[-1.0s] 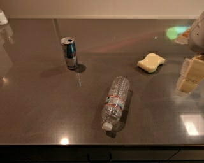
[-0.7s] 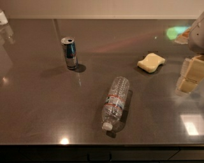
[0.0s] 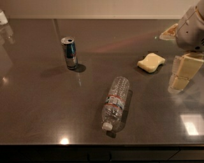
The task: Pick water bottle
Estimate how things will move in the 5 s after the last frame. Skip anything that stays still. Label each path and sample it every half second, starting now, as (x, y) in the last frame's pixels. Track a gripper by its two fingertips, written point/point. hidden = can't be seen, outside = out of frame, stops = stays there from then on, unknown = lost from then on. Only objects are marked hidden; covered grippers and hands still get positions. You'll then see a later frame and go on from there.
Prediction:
clear plastic water bottle: (115, 102) (115, 102) (115, 102) (115, 102) (115, 102) (115, 102) (115, 102) (115, 102) (115, 102) (114, 99) (113, 93)
robot gripper: (160, 38)/(172, 92) (138, 44)/(160, 98) (116, 53)/(148, 105) (101, 64)/(142, 109) (92, 76)/(141, 113) (91, 83)/(143, 114) (91, 87)/(142, 113) (93, 90)/(138, 111) (103, 96)/(126, 106) (104, 94)/(125, 103) (104, 89)/(123, 98)

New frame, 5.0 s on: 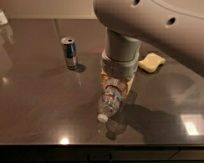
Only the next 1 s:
clear plastic water bottle: (113, 93) (107, 78) (102, 62)
robot gripper: (104, 89)/(123, 98) (100, 75)/(120, 86) (96, 59)/(115, 71)

